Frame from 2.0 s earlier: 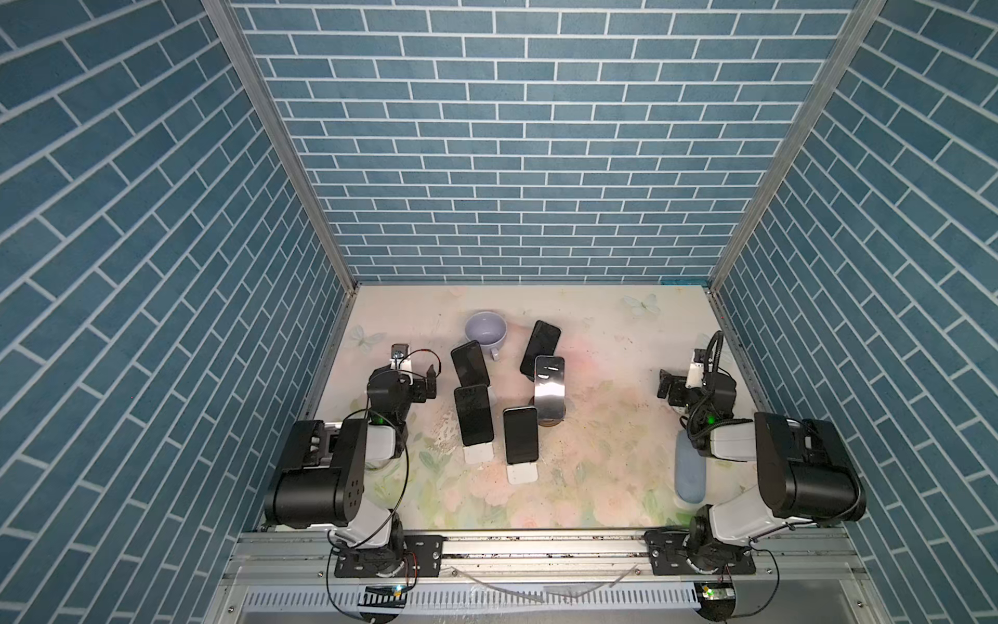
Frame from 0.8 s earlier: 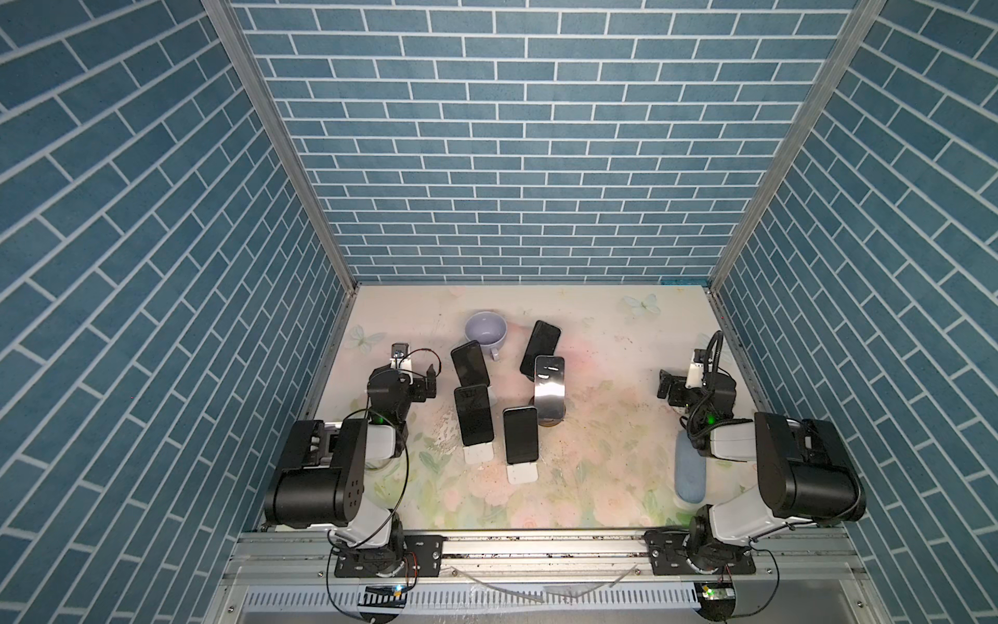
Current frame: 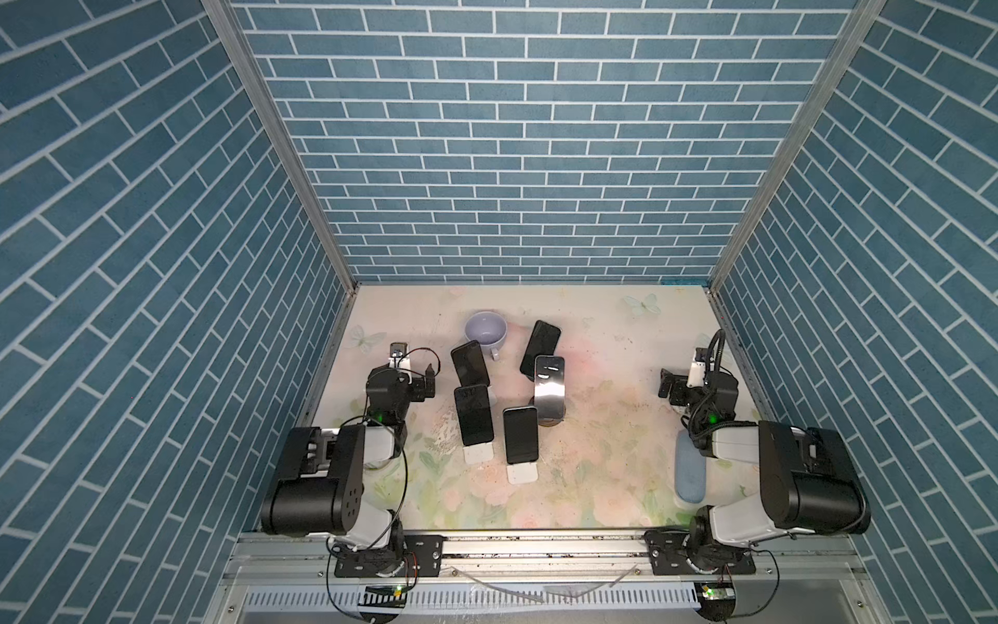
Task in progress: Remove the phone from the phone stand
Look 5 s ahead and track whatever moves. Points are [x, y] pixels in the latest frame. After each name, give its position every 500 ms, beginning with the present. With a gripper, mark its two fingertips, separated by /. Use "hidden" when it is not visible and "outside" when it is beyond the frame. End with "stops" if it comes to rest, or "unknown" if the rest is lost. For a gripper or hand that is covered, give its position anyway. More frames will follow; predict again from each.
glossy black phone: [549, 387] [549, 387] [549, 387] [549, 387] [549, 387] [549, 387] [549, 387] [549, 387] [549, 386] [550, 383] [568, 374]
robot's left gripper: [393, 365]/[430, 366] [369, 351]/[411, 346] [360, 373]/[402, 358] [378, 374]/[421, 362] [405, 366]/[449, 362] stops
robot's right gripper: [662, 371]/[698, 374] [666, 355]/[704, 359] [660, 345]/[700, 353] [630, 347]/[670, 355] [578, 357]/[617, 359] [547, 359]/[585, 358] [532, 358]/[569, 358] [531, 365]/[564, 365] [533, 367]/[560, 367] [532, 366]/[559, 365] [543, 346]/[571, 345]

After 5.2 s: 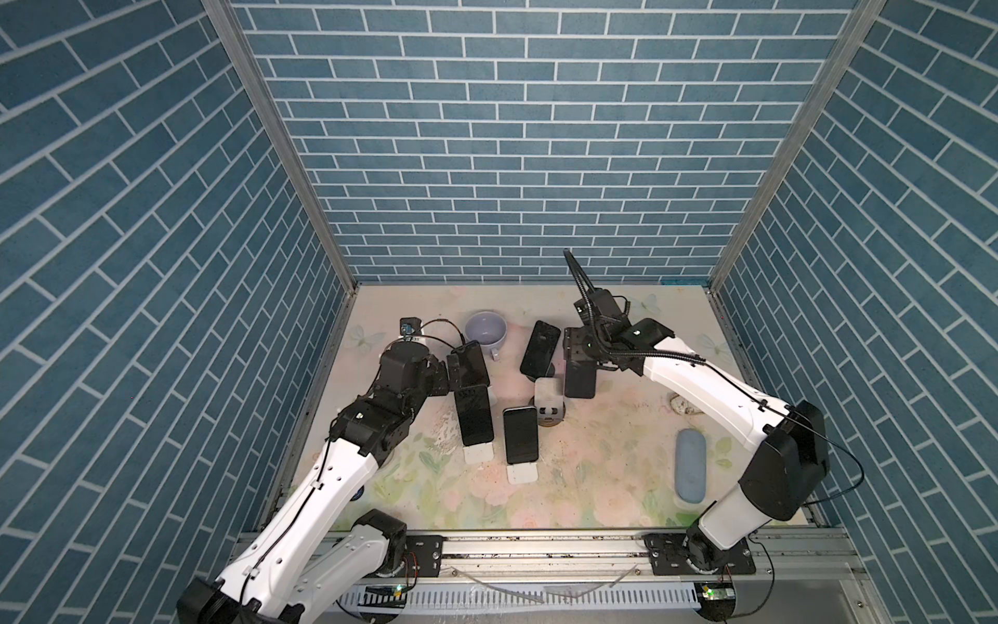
glossy black phone: [580, 368] [589, 374] [599, 381] [593, 373] stops
robot's right gripper: [565, 343]/[594, 344] [595, 355]/[623, 356] [584, 361]/[610, 362] [577, 351]/[601, 351] [573, 349]/[597, 350] [576, 351]/[599, 351] [575, 348]/[598, 349] [575, 347]/[598, 348] [575, 348]/[599, 349] [574, 348]/[600, 349] [581, 339]/[613, 341]

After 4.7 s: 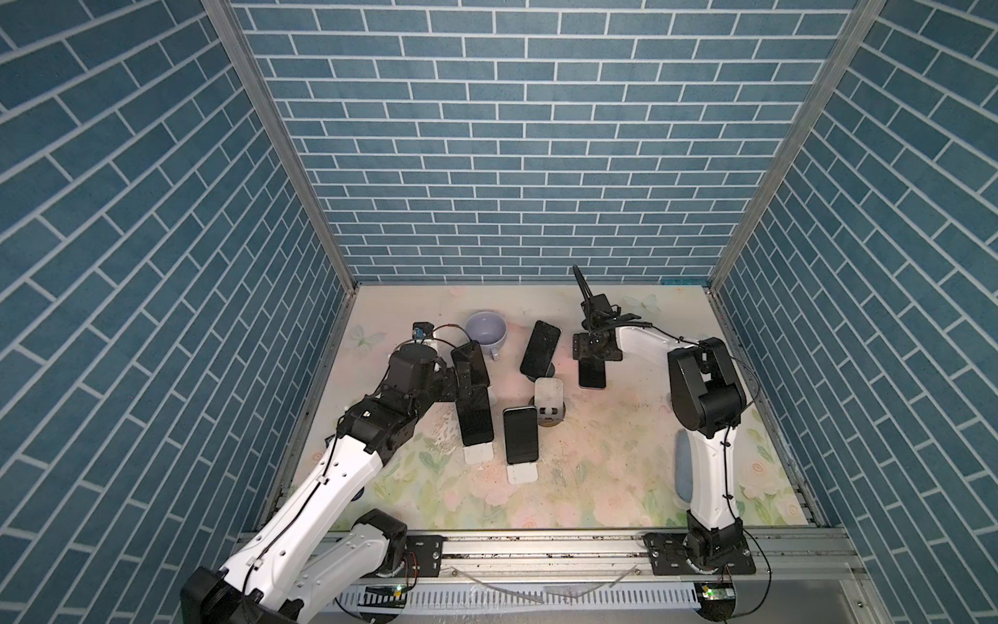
grey phone stand with round base: [549, 401] [549, 401] [549, 401] [549, 401] [549, 401] [551, 402] [556, 402] [580, 384] [626, 367] [656, 366] [663, 365]
robot's right gripper: [577, 351]/[605, 353] [569, 336]/[602, 338] [543, 364]/[577, 363] [531, 375]/[565, 374] [533, 389]/[565, 387] [538, 391]/[562, 389] [541, 392]/[566, 390] [560, 372]/[585, 372] [620, 348]/[645, 354] [651, 348]/[675, 358] [656, 346]/[679, 357]

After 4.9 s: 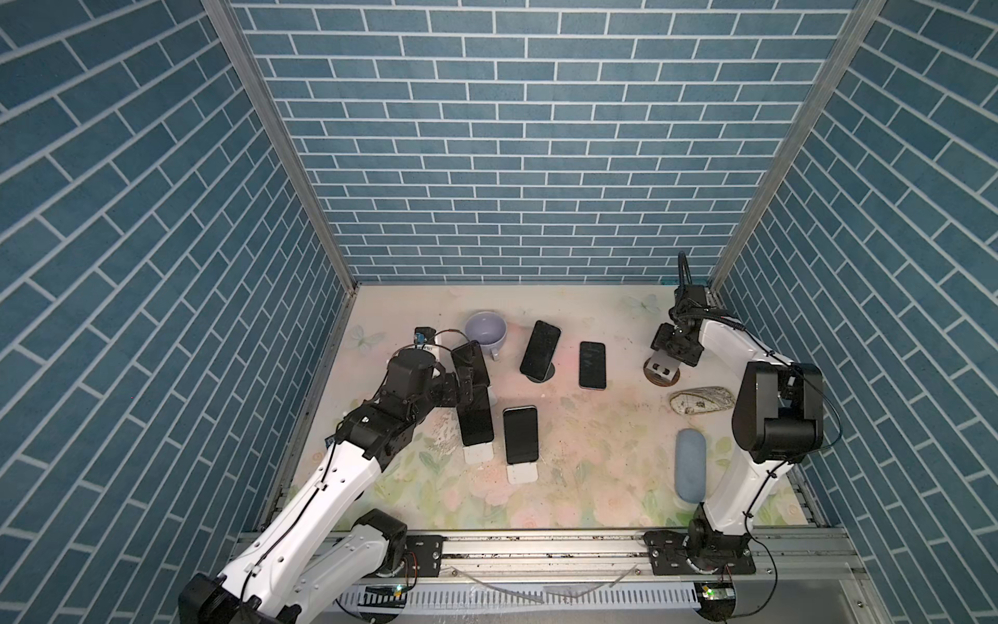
robot's left gripper: [430, 370]/[472, 371] [430, 371]/[472, 372] [427, 372]/[470, 373] [419, 373]/[462, 372] [421, 372]/[464, 371] [418, 383]/[460, 375] [434, 397]/[476, 392] [444, 401]/[487, 398] [450, 400]/[492, 398] stops
robot's right gripper: [656, 347]/[679, 357] [654, 345]/[680, 357] [651, 340]/[683, 355] [644, 334]/[680, 346] [608, 341]/[645, 347] [598, 344]/[633, 348] [597, 345]/[632, 349] [597, 353]/[632, 357] stops

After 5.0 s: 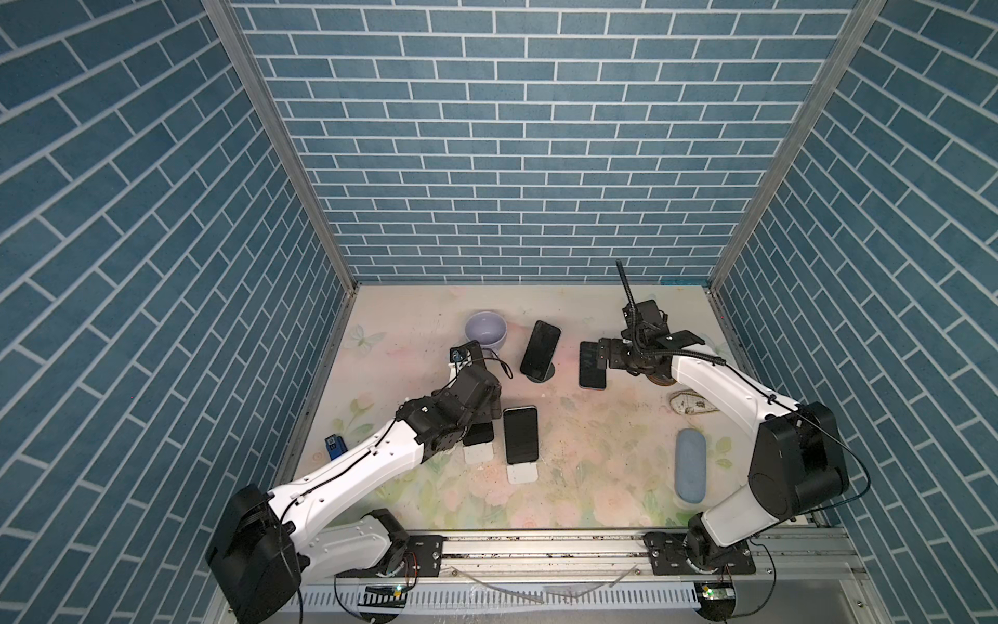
black phone: [474, 415] [475, 415] [475, 415] [469, 413] [451, 412] [430, 416] [427, 418] [430, 409] [435, 398] stops
robot's left gripper: [455, 396]/[493, 393] [459, 398]/[490, 395] [459, 398]/[490, 395] [455, 397]/[487, 397] [436, 393]/[469, 395] [410, 397]/[443, 394] [407, 398]/[437, 391] [414, 388]/[441, 379] [421, 380]/[446, 373] stops

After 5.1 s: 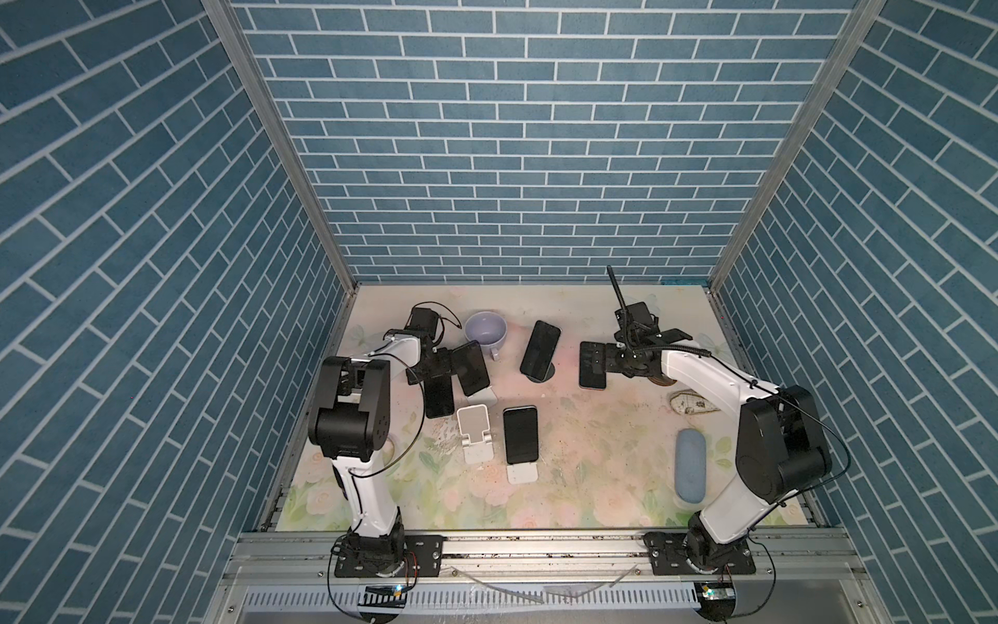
robot's left gripper: [424, 377]/[451, 370] [423, 378]/[452, 371] [417, 372]/[449, 364] [400, 379]/[437, 370] [393, 385]/[433, 373] [396, 392]/[436, 377] [422, 402]/[466, 395] [447, 406]/[490, 402] [453, 408]/[492, 403] [459, 411]/[487, 407] [456, 411]/[484, 407]
robot's right gripper: [593, 363]/[627, 366] [593, 363]/[628, 365] [594, 363]/[629, 366] [589, 353]/[624, 356] [570, 341]/[605, 341] [560, 341]/[594, 338] [562, 340]/[597, 337] [565, 345]/[601, 341] [568, 351]/[603, 347] stops

